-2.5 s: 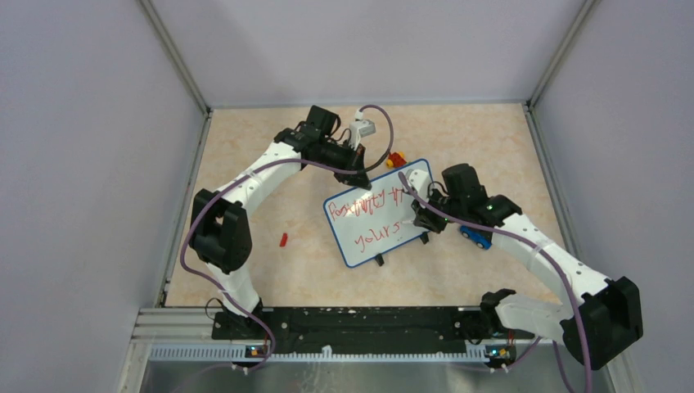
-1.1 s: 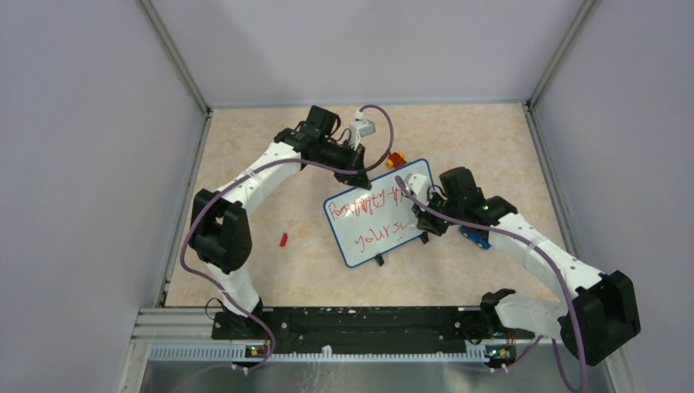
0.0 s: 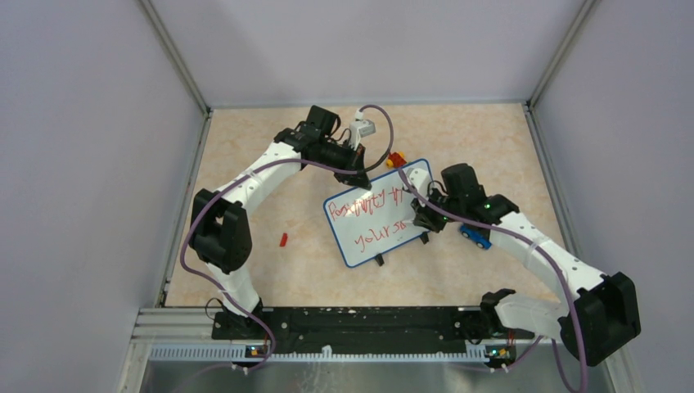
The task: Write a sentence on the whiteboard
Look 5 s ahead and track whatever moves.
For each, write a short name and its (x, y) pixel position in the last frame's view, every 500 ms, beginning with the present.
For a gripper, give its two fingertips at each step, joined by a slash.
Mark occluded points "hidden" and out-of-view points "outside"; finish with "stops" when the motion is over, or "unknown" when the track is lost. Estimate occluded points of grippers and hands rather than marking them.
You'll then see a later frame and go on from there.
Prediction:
white marker with red ink: (419, 221) (421, 220) (424, 219) (424, 222) (429, 224) (429, 219) stops
robot's right gripper: (415, 220)/(416, 218) (419, 218)/(420, 217) (422, 217)/(423, 215) (422, 222)/(423, 220) (427, 223)/(428, 221) (427, 217)/(428, 215) (427, 217)/(428, 215) (428, 221)/(429, 219) (431, 215)/(432, 213) (431, 208)/(432, 207) (433, 222)/(434, 220)

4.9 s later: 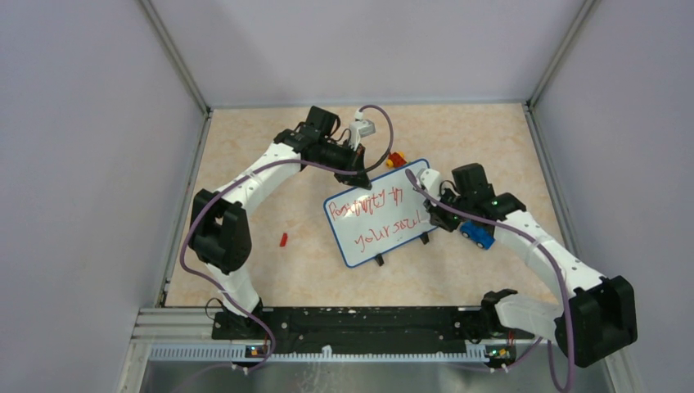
white marker with red ink: (434, 220) (437, 219) (438, 216) (434, 206) (427, 196) (418, 196) stops
red marker cap: (284, 239) (284, 239) (284, 239) (284, 239) (284, 239) (284, 239) (284, 239) hidden hidden hidden (272, 228)
robot's left gripper: (372, 187)/(372, 187) (372, 187)/(372, 187) (372, 188)/(372, 188) (371, 187)/(373, 188) (358, 143)/(372, 159) (262, 185)/(284, 195) (267, 238)/(281, 248) (280, 237)/(291, 247) (279, 231)/(283, 235) (275, 229)/(281, 235) (275, 232)/(275, 232)
robot's right gripper: (432, 220)/(434, 218) (436, 220)/(437, 219) (438, 214)/(439, 213) (436, 214)/(437, 212) (425, 195)/(426, 193) (415, 197)/(416, 195) (417, 192)/(418, 190) stops

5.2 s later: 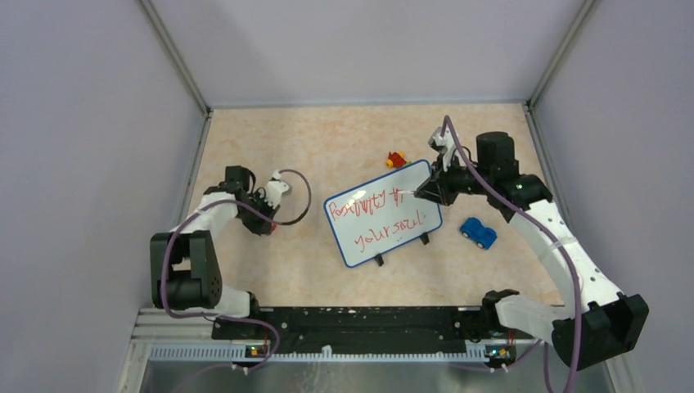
white marker with red ink: (418, 193) (411, 195) (405, 196) (400, 199) (396, 203) (391, 206) (390, 209) (389, 208) (383, 204) (378, 194) (374, 191)
red marker cap: (272, 228) (308, 221) (343, 214) (358, 211) (359, 212) (360, 213) (362, 214) (366, 212) hidden (360, 192) (358, 193)
robot's left gripper: (270, 231)/(270, 231) (284, 155)/(284, 155) (350, 202)/(350, 202) (354, 213)/(354, 213) (356, 215)/(356, 215) (356, 215)/(356, 215) (358, 217)/(358, 217) (364, 214)/(364, 214) (362, 212)/(362, 212) (351, 154)/(360, 175) (341, 187)/(343, 195)
robot's right gripper: (416, 191)/(417, 190) (406, 191)/(407, 189) (403, 195)/(403, 194) (397, 201)/(397, 200) (391, 208)/(391, 207) (391, 207)/(391, 206) (390, 209)/(390, 207) (386, 209)/(386, 208) (379, 208)/(379, 207) (378, 194)/(378, 193) (380, 185)/(380, 184)

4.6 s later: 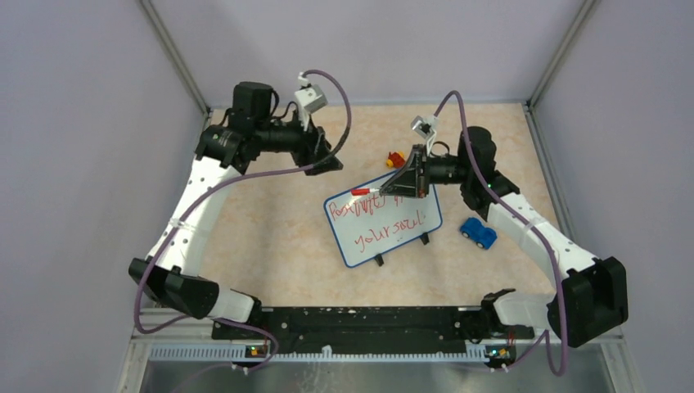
white marker with red ink: (376, 191) (373, 191) (371, 193) (370, 195) (367, 198) (365, 202) (365, 207) (365, 209) (347, 201) (293, 180) (264, 185)
red marker cap: (360, 192) (357, 193) (355, 195) (355, 198) (351, 201) (348, 203) hidden hidden (332, 211) (282, 195) (254, 201)
robot's left gripper: (334, 149)/(343, 166) (342, 189)/(343, 196) (350, 194)/(349, 199) (355, 200)/(355, 201) (356, 202)/(356, 202) (348, 180)/(352, 193) (361, 194)/(364, 212) (363, 209)/(365, 218) (359, 208)/(359, 208) (286, 158)/(286, 158) (261, 202)/(261, 202)
robot's right gripper: (380, 189)/(380, 188) (379, 186)/(378, 185) (375, 191)/(374, 190) (371, 195)/(371, 194) (370, 197)/(370, 196) (371, 200)/(371, 199) (368, 212)/(368, 211) (367, 212)/(367, 211) (368, 209)/(369, 201) (398, 176)/(407, 163) (448, 169)/(465, 161)

